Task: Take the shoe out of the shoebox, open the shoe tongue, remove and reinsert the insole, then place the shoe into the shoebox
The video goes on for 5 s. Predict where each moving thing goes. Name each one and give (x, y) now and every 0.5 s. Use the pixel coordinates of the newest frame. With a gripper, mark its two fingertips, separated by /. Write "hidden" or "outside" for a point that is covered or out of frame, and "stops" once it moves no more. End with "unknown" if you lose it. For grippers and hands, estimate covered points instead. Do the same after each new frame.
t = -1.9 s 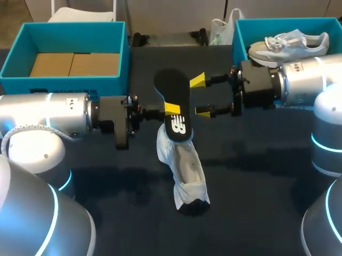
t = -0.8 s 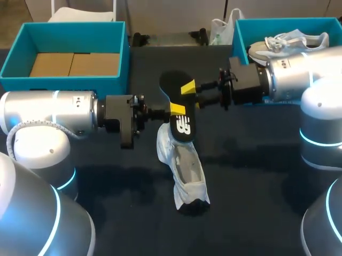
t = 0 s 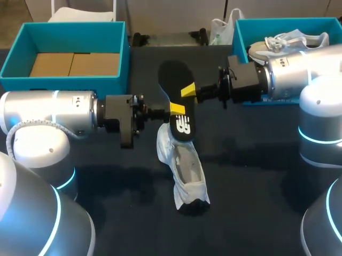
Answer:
black insole: (178, 100) (179, 100) (181, 110) (179, 116) (178, 118) (178, 119) (179, 121) (179, 120) (180, 119) (180, 116) (180, 113)
robot's left gripper: (184, 112)/(184, 112) (178, 106)/(176, 115) (150, 89)/(139, 102) (152, 77)/(138, 95) (173, 59)/(148, 77) (180, 61)/(149, 75) (186, 66)/(153, 74) (189, 68)/(155, 73) (186, 59)/(154, 71) (168, 65)/(140, 82) (155, 70)/(134, 92)
robot's right gripper: (182, 95)/(182, 97) (183, 96)/(183, 97) (184, 106)/(185, 107) (182, 113)/(182, 114) (180, 115)/(180, 115) (181, 115)/(181, 116) (182, 117)/(182, 118) (182, 116)/(182, 117) (182, 115)/(182, 116) (182, 113)/(182, 114) (182, 106)/(182, 106)

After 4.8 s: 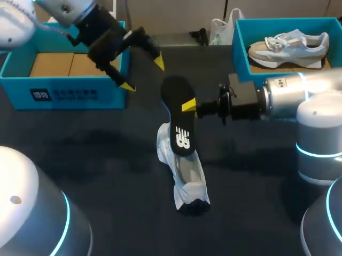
black insole: (180, 115) (179, 109) (178, 104) (177, 105) (177, 107) (177, 107) (177, 107) (177, 107) (173, 111) (167, 118) (163, 130)
robot's left gripper: (160, 70)/(135, 89) (154, 75)/(138, 100) (155, 78)/(149, 104) (165, 78)/(163, 103) (171, 80)/(170, 99) (177, 87)/(175, 98) (177, 89)/(176, 96) (179, 90)/(178, 95) (179, 93)/(179, 95) (170, 104)/(169, 105) (161, 122)/(160, 124)
robot's right gripper: (182, 110)/(182, 111) (181, 99)/(181, 100) (181, 99)/(181, 100) (179, 100)/(180, 101) (178, 102)/(178, 103) (178, 103)/(179, 104) (179, 102)/(179, 103) (179, 103)/(180, 103) (180, 101)/(181, 104) (190, 99)/(196, 115) (203, 111)/(210, 118)

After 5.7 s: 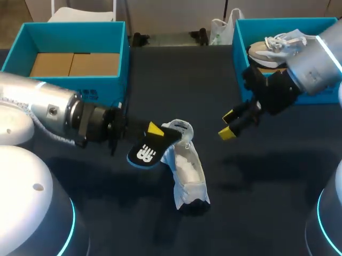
black insole: (156, 146) (161, 154) (167, 162) (173, 167) (179, 171) (186, 174) (188, 176) (191, 177) (193, 179) stops
robot's left gripper: (163, 136)/(163, 138) (163, 145)/(162, 148) (173, 160)/(173, 163) (177, 170)/(177, 173) (187, 173)/(187, 176) (190, 172)/(190, 175) (191, 174)/(191, 176) (194, 175)/(193, 177) (197, 175)/(196, 177) stops
robot's right gripper: (221, 137)/(225, 123) (225, 151)/(227, 130) (224, 173)/(226, 150) (227, 178)/(226, 153) (229, 187)/(226, 160) (224, 184)/(218, 158) (217, 184)/(212, 158) stops

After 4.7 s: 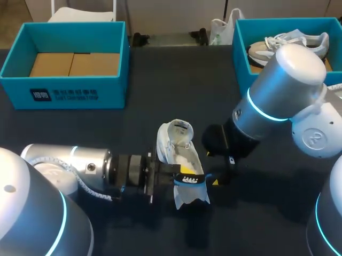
black insole: (192, 178) (196, 178) (197, 177) (196, 175) (194, 175) (192, 173) (193, 172) (195, 173) (196, 174) (194, 171) (190, 167)
robot's left gripper: (195, 176)/(194, 178) (197, 174)/(197, 176) (197, 176)/(197, 178) (197, 174)/(197, 176) (196, 174)/(196, 176) (193, 172)/(193, 174) (192, 171)/(193, 173) (194, 167)/(195, 176) (198, 168)/(198, 176) (197, 171)/(197, 173) (195, 168)/(195, 170)

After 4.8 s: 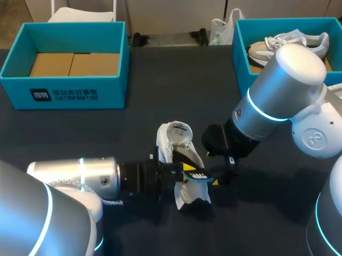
black insole: (191, 167) (190, 167) (190, 165) (189, 163) (188, 162) stops

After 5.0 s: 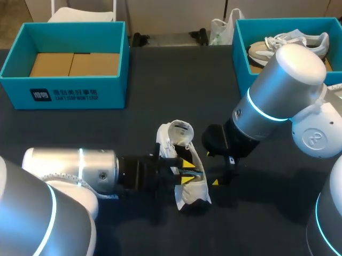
robot's left gripper: (193, 168)/(193, 176) (189, 173)/(187, 181) (178, 172)/(174, 181) (166, 165)/(162, 172) (145, 157)/(142, 159) (134, 153)/(134, 153) (152, 145)/(151, 145) (161, 146)/(161, 146) (172, 151)/(171, 151) (179, 159)/(179, 159) (178, 170)/(178, 170)
robot's right gripper: (216, 184)/(211, 158) (218, 183)/(213, 157) (249, 179)/(242, 154) (262, 174)/(255, 148) (263, 174)/(255, 148) (273, 172)/(268, 147) stops

